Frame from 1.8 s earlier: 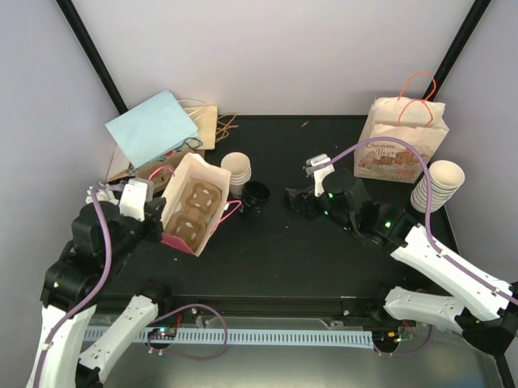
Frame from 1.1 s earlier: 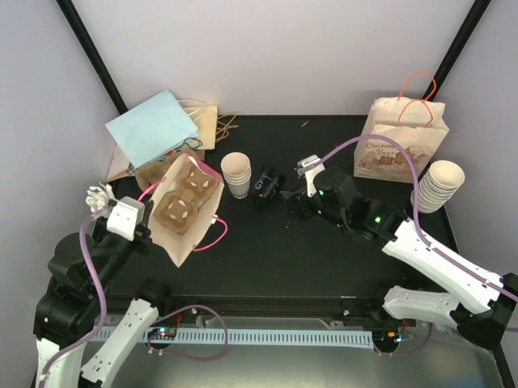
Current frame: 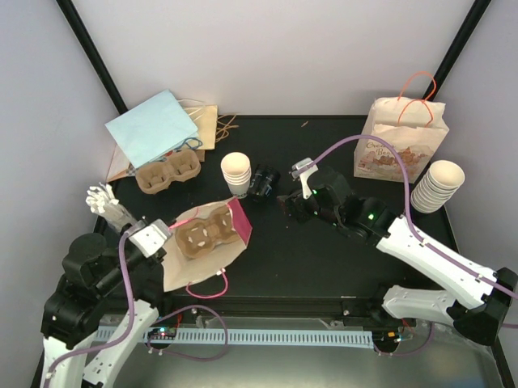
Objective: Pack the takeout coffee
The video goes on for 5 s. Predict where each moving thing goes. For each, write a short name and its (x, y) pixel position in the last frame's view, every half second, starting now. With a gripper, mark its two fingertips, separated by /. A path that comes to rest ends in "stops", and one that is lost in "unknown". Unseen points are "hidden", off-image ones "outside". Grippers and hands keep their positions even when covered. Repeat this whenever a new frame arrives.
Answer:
pink and cream paper bag: (204, 244) (190, 213) (183, 204) (182, 199) (183, 198) (182, 198) (181, 199) (179, 199) (179, 199) (179, 199) (182, 193)
brown cardboard cup carrier: (208, 231) (188, 220) (185, 216) (185, 213) (188, 213) (188, 213) (187, 213) (186, 213) (186, 213) (186, 212) (189, 207)
left gripper: (173, 227)/(170, 231) (160, 218)/(158, 223) (164, 202)/(163, 207) (164, 189)/(164, 195) (162, 183)/(163, 189) (167, 175)/(167, 185) (169, 176)/(169, 188) (165, 175)/(166, 190) (161, 180)/(162, 195) (158, 182)/(160, 196) (162, 174)/(164, 187)

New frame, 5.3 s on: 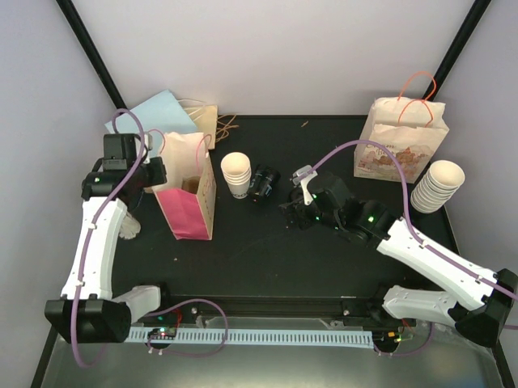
left gripper: (165, 167)/(167, 179) (168, 154)/(169, 167) (165, 155)/(167, 173) (152, 179)/(156, 196) (170, 192)/(172, 206) (201, 197)/(201, 209) (232, 203)/(230, 212) (247, 214)/(244, 223) (253, 222)/(250, 233) stops
right gripper: (279, 205)/(284, 216) (280, 205)/(287, 220) (280, 202)/(287, 219) (282, 198)/(288, 215) (282, 188)/(287, 204) (281, 176)/(286, 189) (280, 164)/(285, 174) (278, 162)/(284, 171) (275, 163)/(282, 174) (269, 166)/(277, 176) (264, 174)/(272, 185)

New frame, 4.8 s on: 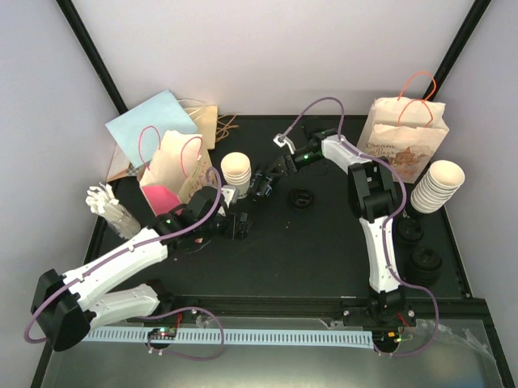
black coffee cup: (264, 183) (266, 184) (270, 186) (276, 181) (276, 183) (267, 196) (259, 205) (254, 207) stops
left gripper: (252, 221)/(250, 231) (251, 221)/(249, 232) (250, 222)/(248, 232) (249, 223)/(247, 233) (247, 224)/(243, 233) (243, 223)/(240, 233) (240, 222)/(237, 233) (237, 222)/(234, 234) (237, 223)/(234, 234) (239, 218)/(236, 230) (251, 203)/(245, 217)
right gripper: (265, 169)/(274, 179) (263, 179)/(271, 191) (268, 179)/(275, 191) (273, 175)/(280, 187) (272, 179)/(280, 191) (262, 195)/(272, 206) (252, 208)/(264, 218) (244, 212)/(258, 222) (243, 211)/(257, 222) (248, 207)/(262, 220) (272, 200)/(279, 216)

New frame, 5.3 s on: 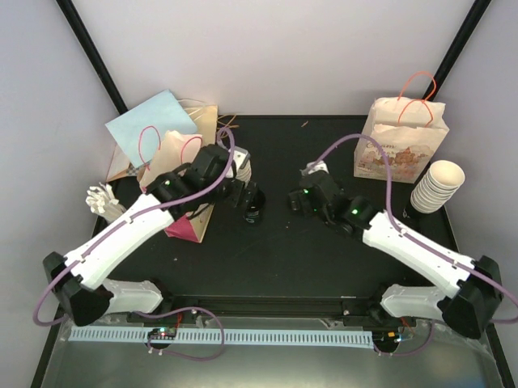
white paper cup: (236, 169) (236, 169) (236, 169) (232, 166) (231, 162) (234, 149) (254, 158) (273, 205) hidden hidden (272, 253)
left gripper: (259, 193)/(252, 208) (251, 183)/(244, 189) (243, 172)/(236, 170) (240, 170)/(234, 168) (241, 165)/(236, 163) (240, 154)/(236, 153) (249, 159)/(246, 163) (263, 204)/(260, 210) (269, 242)/(265, 246) (272, 255)/(268, 257) (274, 259)/(269, 262)
right gripper: (288, 196)/(291, 213) (298, 200)/(301, 217) (308, 204)/(312, 221) (308, 204)/(311, 221) (298, 203)/(301, 220) (294, 201)/(297, 217) (299, 197)/(302, 214) (312, 195)/(314, 212) (316, 197)/(318, 214) stops

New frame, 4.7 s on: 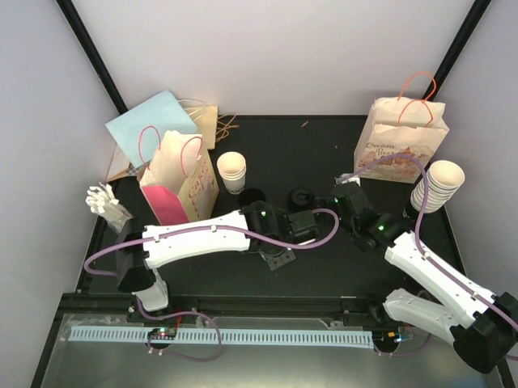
black plastic lid: (301, 198) (301, 198) (301, 198) (301, 198) (301, 198) (301, 198) (301, 198) (301, 198) (301, 198) (303, 200) (312, 206)
black plastic lid: (301, 200) (301, 200) (301, 200) (301, 200) (301, 200) (301, 200) (301, 200) (301, 200) (301, 200) (303, 201) (312, 208)
left gripper: (273, 257)/(269, 259) (277, 259)/(269, 263) (283, 254)/(269, 263) (271, 237)/(258, 249) (251, 220)/(244, 231) (248, 221)/(241, 232) (247, 221)/(240, 232) (246, 220)/(239, 232) (245, 219)/(239, 231) (245, 219)/(239, 231) (247, 220)/(243, 230)
right gripper: (314, 199)/(316, 215) (313, 199)/(315, 215) (306, 198)/(309, 215) (296, 195)/(300, 213) (291, 192)/(295, 209) (291, 190)/(295, 207) (290, 190)/(295, 206) (291, 189)/(296, 205) (292, 191)/(297, 205) (295, 194)/(299, 206) (303, 200)/(307, 213)

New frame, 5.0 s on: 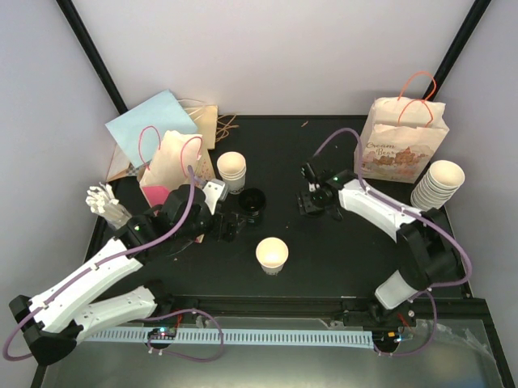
black plastic lid: (312, 206) (313, 209) (313, 210) (312, 210) (313, 209) (310, 212) (302, 221) (294, 229) (277, 245) hidden hidden
black plastic lid: (312, 208) (312, 211) (311, 211) (309, 211) (303, 223) (301, 235) (303, 241) (306, 247) (306, 247) (306, 247) hidden
left gripper: (246, 220)/(242, 230) (261, 220)/(255, 230) (280, 211)/(274, 219) (296, 202)/(291, 207) (300, 202)/(296, 207) (287, 206)/(283, 212) (264, 212)/(260, 220) (242, 218)/(237, 228) (244, 234)/(239, 244) (244, 238)/(239, 247) (246, 240)/(241, 248)
right gripper: (303, 200)/(307, 213) (309, 202)/(312, 217) (312, 202)/(314, 218) (312, 202)/(313, 219) (313, 202)/(314, 218) (310, 206)/(312, 222) (301, 215)/(305, 230) (292, 224)/(299, 239) (271, 242)/(281, 255) (266, 247)/(277, 259) (264, 250)/(275, 262)

